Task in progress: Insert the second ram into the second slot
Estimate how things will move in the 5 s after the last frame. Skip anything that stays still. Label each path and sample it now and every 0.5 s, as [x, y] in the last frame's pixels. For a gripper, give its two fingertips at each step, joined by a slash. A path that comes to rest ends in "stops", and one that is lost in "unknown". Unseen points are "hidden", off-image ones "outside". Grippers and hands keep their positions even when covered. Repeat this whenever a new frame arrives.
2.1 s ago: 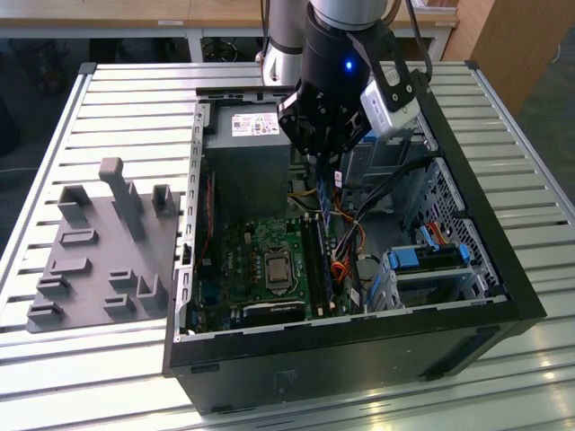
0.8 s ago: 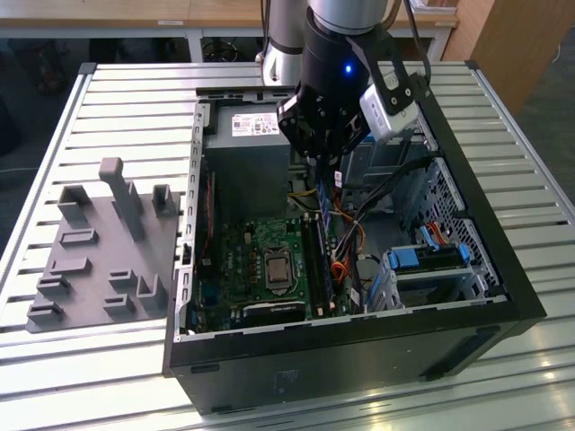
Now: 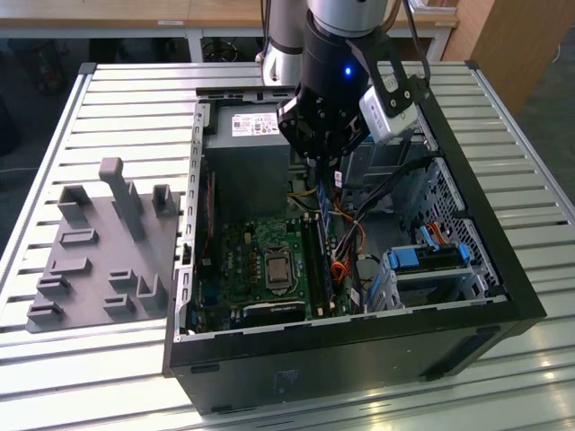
blue RAM stick: [323, 202] [323, 203] [323, 204] [323, 206] [322, 207] [322, 207] [322, 208] [321, 209] [321, 211] stops

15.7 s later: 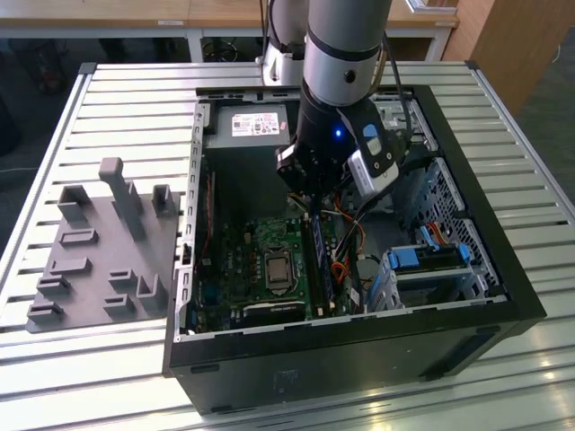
blue RAM stick: [317, 233] [317, 233] [317, 235] [317, 238] [318, 240] [318, 242] [319, 244] [319, 245] stops
gripper: [313, 234]/[310, 234] [313, 235]/[310, 235] [313, 235]/[310, 235] [313, 241]/[310, 241] [313, 246]/[310, 247] [313, 248]/[310, 248] [313, 248]/[310, 248] [314, 248]/[311, 248] [315, 249]/[312, 249] [315, 251]/[312, 251] [314, 254]/[311, 254]

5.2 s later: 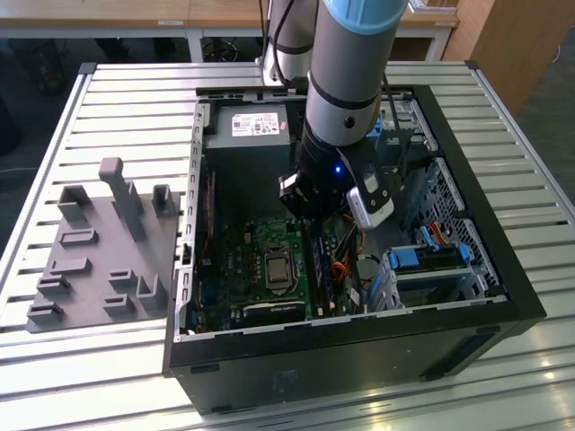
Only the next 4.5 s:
blue RAM stick: [319, 251] [319, 252] [318, 253] [318, 255] [317, 256] [317, 258] [317, 260] stops
gripper: [314, 256]/[311, 256] [313, 258]/[310, 258] [312, 259]/[309, 259] [312, 260]/[309, 260] [311, 264]/[308, 264] [311, 266]/[308, 266] [311, 268]/[308, 268] [311, 270]/[308, 270] stops

